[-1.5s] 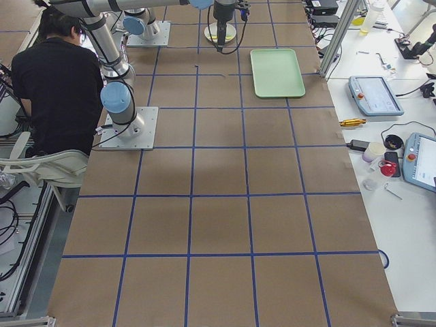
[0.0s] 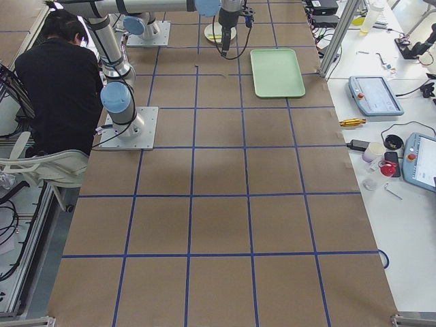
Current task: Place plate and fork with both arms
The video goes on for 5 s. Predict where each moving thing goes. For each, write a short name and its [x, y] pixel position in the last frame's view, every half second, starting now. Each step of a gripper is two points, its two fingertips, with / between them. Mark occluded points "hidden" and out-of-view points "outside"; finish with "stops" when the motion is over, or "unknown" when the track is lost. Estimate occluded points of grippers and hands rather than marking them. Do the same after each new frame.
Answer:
white round plate: [220, 32] [220, 32] [220, 32] [220, 32] [220, 32] [220, 32] [220, 32] [220, 32] [222, 31] [228, 29] [247, 37]
robot's left gripper: outside/[228, 4] outside/[229, 6] outside/[229, 7] outside/[229, 7] outside/[229, 4] [224, 4]/[224, 11] [221, 17]/[220, 21] [219, 22]/[219, 25] [220, 22]/[220, 23] [226, 13]/[226, 13] [246, 20]/[246, 21]
robot's right gripper: [224, 43]/[224, 56] [224, 43]/[224, 56] [224, 44]/[224, 56] [224, 45]/[224, 57] [224, 47]/[224, 59] [225, 50]/[225, 62] stops

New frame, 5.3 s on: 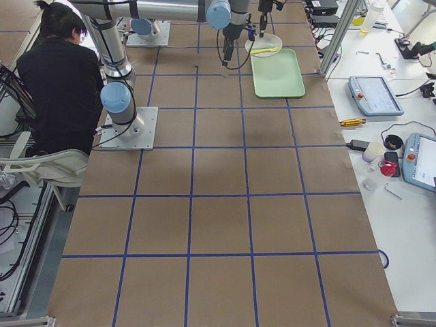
white round plate: [264, 45] [270, 61] [271, 65] [271, 67] stops
yellow plastic fork: [264, 50] [271, 66] [272, 70] [271, 72] stops
pale green spoon: [262, 47] [268, 62] [268, 66] [268, 68] stops
robot's left gripper: [260, 35]/[260, 35] [268, 51]/[268, 51] [269, 57]/[269, 58] [269, 57]/[269, 59] [266, 36]/[267, 42] [255, 24]/[255, 31] [252, 24]/[252, 30] stops
robot's right gripper: [225, 53]/[224, 65] [223, 55]/[223, 67] [224, 55]/[223, 67] [225, 55]/[225, 67] [246, 57]/[246, 69] [266, 61]/[267, 70] [273, 65]/[274, 73] [271, 69]/[272, 76] stops

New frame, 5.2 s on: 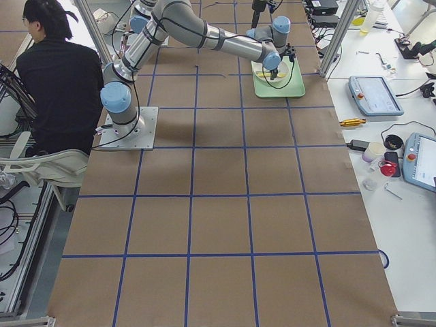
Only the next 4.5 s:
yellow plastic fork: [271, 75] [271, 75] [271, 76] [273, 78] [277, 81] [281, 84] [280, 85] stops
robot's left gripper: [252, 26]/[251, 32] [252, 25]/[251, 32] [252, 25]/[251, 32] [252, 25]/[251, 31] [253, 24]/[252, 31] [253, 24]/[252, 31] [252, 24]/[252, 31] [253, 23]/[252, 30] [252, 15]/[251, 23] outside/[242, 8]
robot's right gripper: [271, 72]/[272, 79] [270, 73]/[271, 80] [270, 74]/[270, 80] [270, 75]/[270, 77] [277, 71]/[277, 72] [280, 85]/[280, 87] [279, 86]/[279, 87] [276, 80]/[278, 89] [265, 71]/[268, 84] [244, 58]/[247, 71]

